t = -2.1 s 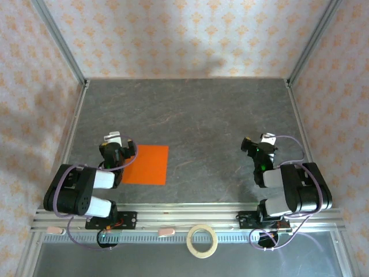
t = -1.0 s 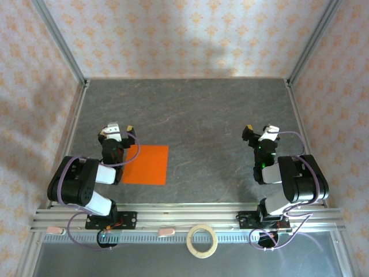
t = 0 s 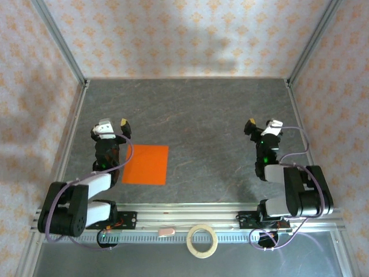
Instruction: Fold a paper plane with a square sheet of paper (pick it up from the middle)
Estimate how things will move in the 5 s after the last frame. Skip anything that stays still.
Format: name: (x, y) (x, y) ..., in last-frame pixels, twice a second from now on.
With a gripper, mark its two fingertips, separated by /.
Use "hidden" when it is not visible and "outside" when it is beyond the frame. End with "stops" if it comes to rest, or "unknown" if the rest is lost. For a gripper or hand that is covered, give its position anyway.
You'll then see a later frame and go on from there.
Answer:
orange square paper: (146, 164) (146, 164) (146, 164) (153, 162) (164, 157) (181, 147) (184, 145) stops
robot's left gripper: (101, 125)/(122, 120) (117, 122)/(134, 116) (148, 146)/(163, 143) (146, 158)/(163, 154) (164, 150)/(181, 144) (182, 138)/(199, 132) (176, 134)/(195, 133) (175, 139)/(194, 140) stops
robot's right gripper: (253, 120)/(272, 126) (245, 116)/(260, 124) (232, 126)/(241, 134) (230, 127)/(239, 137) (229, 130)/(239, 139) (228, 134)/(238, 144) (226, 131)/(238, 140) (226, 136)/(240, 145) stops

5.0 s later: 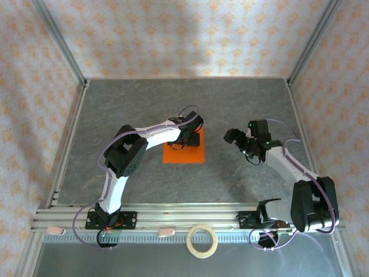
orange square paper: (184, 145) (184, 145) (183, 145) (187, 142) (208, 141) (199, 144) (196, 145) (192, 146) (189, 147) stops
robot's left gripper: (175, 141)/(193, 142) (175, 141)/(192, 142) (177, 142)/(190, 142) (185, 137)/(193, 137) (202, 136)/(209, 135) (194, 141)/(200, 138) (188, 143)/(195, 140) (181, 142)/(193, 141) (176, 142)/(187, 142) stops
robot's right gripper: (226, 138)/(241, 147) (227, 137)/(241, 147) (227, 136)/(242, 146) (228, 136)/(242, 146) (231, 128)/(243, 140) (225, 131)/(234, 141) (219, 138)/(227, 146) (210, 140)/(219, 147) (210, 140)/(216, 145) stops

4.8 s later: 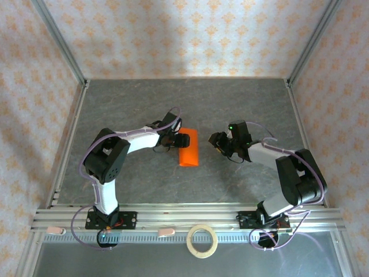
robot's left gripper: (174, 142)/(186, 142) (173, 142)/(186, 143) (173, 142)/(186, 143) (173, 142)/(186, 144) (173, 142)/(186, 143) (173, 142)/(186, 144) (173, 142)/(186, 143) (173, 142)/(186, 144) (173, 142)/(186, 144) (174, 142)/(187, 143) (177, 128)/(186, 128)
robot's right gripper: (209, 141)/(215, 146) (209, 141)/(215, 146) (209, 141)/(215, 146) (209, 141)/(215, 147) (209, 141)/(215, 147) (209, 142)/(214, 147) (200, 144)/(200, 144) (193, 145)/(193, 145) (193, 146)/(193, 146) (194, 147)/(194, 147) (200, 146)/(200, 146)

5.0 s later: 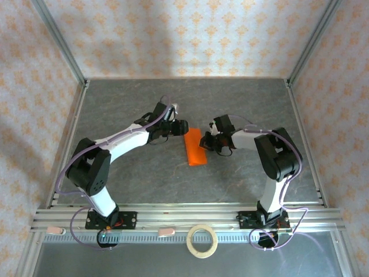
robot's left gripper: (177, 128)/(186, 128) (194, 139)/(194, 139) (197, 141)/(197, 141) (192, 148)/(192, 148) (191, 144)/(191, 143) (189, 143)/(189, 143) (191, 134)/(192, 134) (186, 135)/(186, 135) (182, 128)/(183, 128) (178, 124)/(178, 124) (194, 145)/(194, 145)

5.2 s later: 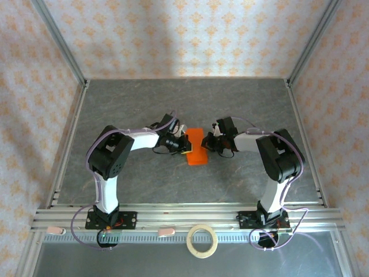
robot's left gripper: (192, 150)/(192, 150) (187, 152)/(187, 152) (192, 151)/(192, 151) (187, 161)/(187, 161) (188, 158)/(188, 158) (190, 164)/(191, 164) (186, 166)/(186, 166) (193, 153)/(194, 153) (186, 161)/(186, 161) (188, 156)/(189, 156) (190, 163)/(190, 163)

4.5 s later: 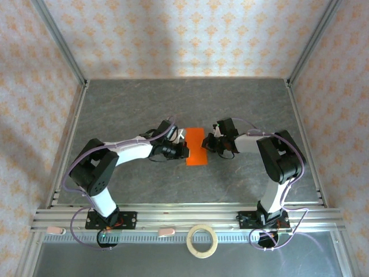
robot's left gripper: (189, 156)/(189, 156) (190, 163)/(190, 163) (184, 166)/(184, 166) (193, 146)/(193, 146) (190, 151)/(190, 151) (193, 138)/(194, 138) (191, 141)/(191, 141) (192, 132)/(192, 132) (189, 132)/(189, 132) (181, 126)/(181, 126) (192, 129)/(193, 129)

